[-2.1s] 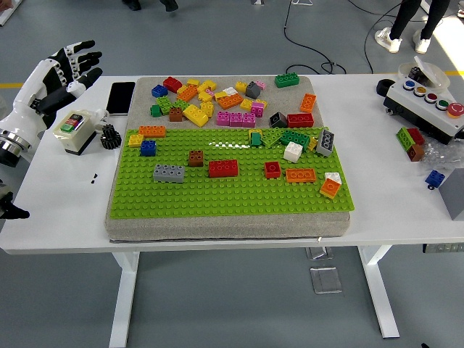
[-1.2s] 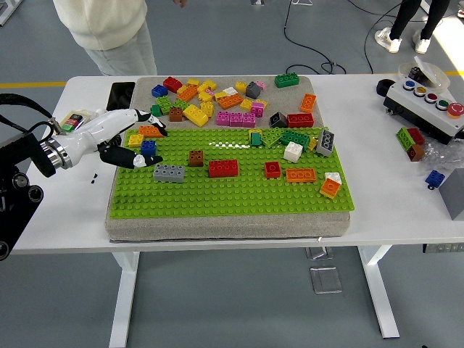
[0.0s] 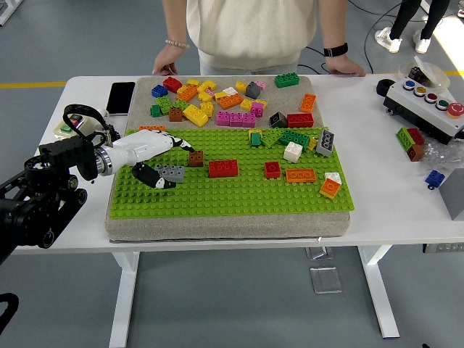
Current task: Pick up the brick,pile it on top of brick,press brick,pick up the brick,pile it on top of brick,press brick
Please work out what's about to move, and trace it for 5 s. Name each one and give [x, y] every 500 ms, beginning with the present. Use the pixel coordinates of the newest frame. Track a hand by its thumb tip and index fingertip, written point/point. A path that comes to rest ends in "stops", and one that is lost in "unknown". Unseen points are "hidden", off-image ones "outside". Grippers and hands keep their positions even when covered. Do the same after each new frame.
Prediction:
gray 2x4 brick: [169, 173] [169, 173] [169, 173] [171, 172] [172, 169] [175, 163] [184, 161] [194, 167] [193, 172] [188, 177] [187, 182]
left robot hand: [175, 185]/[194, 151] [166, 186]/[180, 160] [163, 180]/[173, 163] [165, 178]/[174, 162] [166, 172]/[174, 159] [168, 166]/[176, 153] [177, 166]/[184, 151] [188, 173]/[194, 157] [186, 177]/[192, 162] [183, 183]/[188, 168] [182, 188]/[186, 173]
human hand on the left: [176, 72]/[160, 75] [170, 77]/[149, 77] stops

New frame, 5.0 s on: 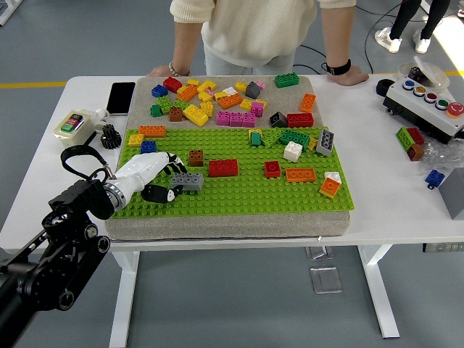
left robot hand: [182, 188]/[186, 173] [183, 191]/[187, 175] [187, 191]/[189, 177] [191, 195]/[190, 176] [194, 197]/[193, 170] [195, 201]/[196, 161] [193, 195]/[192, 155] [194, 195]/[193, 155] stops

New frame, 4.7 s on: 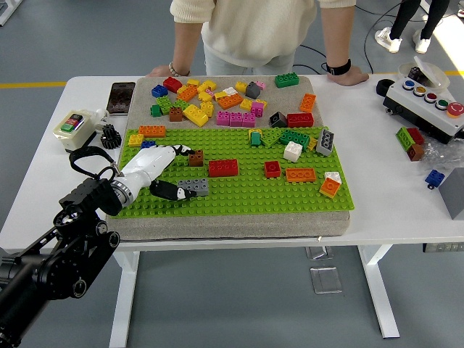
left robot hand: [196, 194]/[194, 153] [196, 193]/[196, 152] [198, 194]/[199, 152] [183, 187]/[183, 145] [171, 182]/[171, 141] [176, 188]/[175, 147] [179, 186]/[178, 147] [179, 182]/[180, 144] [194, 206]/[188, 175] [204, 210]/[195, 184] [209, 207]/[199, 184]

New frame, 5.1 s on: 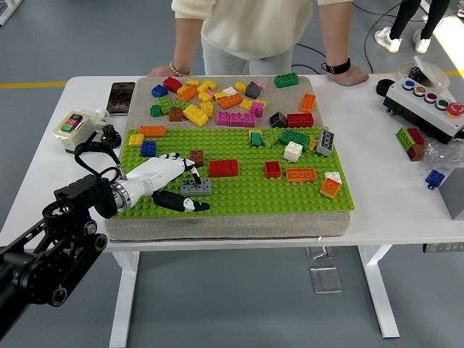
red 2x4 brick: [223, 168] [223, 168] [223, 168] [223, 168] [223, 168] [223, 168] [223, 168] [223, 168] [223, 168] [219, 165] [184, 165]
brown 2x2 brick: [196, 158] [196, 158] [196, 158] [196, 158] [196, 158] [196, 158] [196, 158] [197, 155] [206, 138] hidden [207, 135]
left robot hand: [210, 207]/[199, 183] [209, 209]/[199, 185] [210, 207]/[200, 185] [210, 197]/[200, 173] [212, 177]/[204, 149] [218, 183]/[233, 149] [211, 181]/[234, 148] [201, 171]/[219, 139] [197, 165]/[208, 140] [192, 159]/[199, 139] [190, 161]/[195, 139]
human hand on the left: [170, 78]/[149, 77] [170, 78]/[149, 77] [170, 78]/[149, 77] [170, 78]/[149, 77] [170, 78]/[149, 77] [170, 78]/[149, 77] [193, 112]/[174, 113] [212, 151]/[194, 156] [251, 142]/[232, 158] [259, 136]/[237, 165] [227, 135]/[205, 166]

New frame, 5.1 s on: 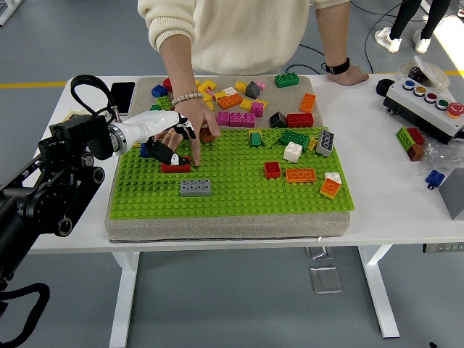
left robot hand: [189, 162]/[194, 138] [184, 164]/[191, 134] [184, 169]/[191, 135] [181, 173]/[188, 140] [179, 175]/[185, 149] [176, 174]/[183, 152] [176, 175]/[182, 156] [176, 173]/[182, 156] [176, 168]/[183, 153] [178, 168]/[186, 152] [182, 176]/[191, 160]
human hand on the left: [219, 136]/[197, 166] [161, 76]/[145, 81] [162, 74]/[143, 73] [165, 76]/[144, 74] stops

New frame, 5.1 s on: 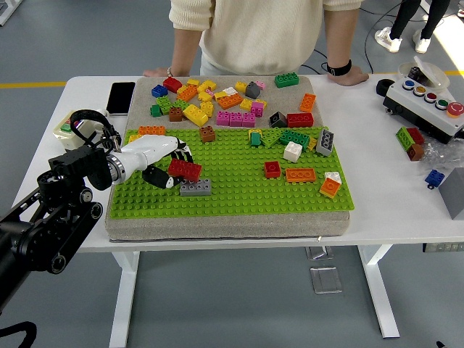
red 2x4 brick: [185, 170] [190, 176] [193, 179] [193, 178] [192, 178] [191, 179] [190, 180] [191, 180] stops
left robot hand: [183, 178]/[192, 162] [188, 185]/[197, 169] [191, 187]/[200, 171] [191, 187]/[200, 170] [191, 186]/[199, 170] [190, 187]/[197, 171] [189, 188]/[196, 172] [190, 189]/[197, 172] stops

